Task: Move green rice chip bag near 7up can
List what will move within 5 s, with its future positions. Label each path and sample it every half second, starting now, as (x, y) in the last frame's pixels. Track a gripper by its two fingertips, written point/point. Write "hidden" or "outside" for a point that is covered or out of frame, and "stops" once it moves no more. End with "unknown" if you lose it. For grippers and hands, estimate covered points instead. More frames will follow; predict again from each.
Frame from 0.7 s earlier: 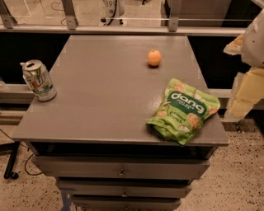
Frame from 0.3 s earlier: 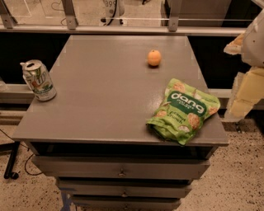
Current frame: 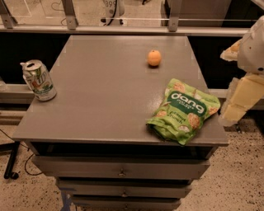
green rice chip bag: (183, 112) (183, 112) (183, 112) (182, 112) (180, 112) (178, 111) (175, 109) (166, 104) (148, 97) (146, 94) (128, 82)
robot gripper: (221, 56)/(222, 124) (209, 71)/(205, 133) (198, 82)/(191, 142) (186, 92)/(178, 145) (172, 102)/(166, 135) (171, 106)/(166, 130) (169, 105)/(166, 123) (161, 100)/(160, 113) (146, 89)/(145, 99) (144, 87)/(143, 97) (128, 76)/(127, 86)

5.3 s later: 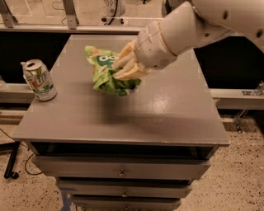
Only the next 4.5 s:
green rice chip bag: (112, 71) (90, 66) (77, 65) (71, 66) (67, 69) (68, 76) (69, 77) stops
robot gripper: (113, 66)/(113, 76) (93, 62)/(94, 71) (80, 61)/(82, 69) (73, 62)/(75, 70) (69, 64)/(71, 72) (66, 64)/(76, 81) (60, 51)/(90, 95) (81, 42)/(106, 99) (111, 39)/(123, 100) (140, 33)/(140, 98)

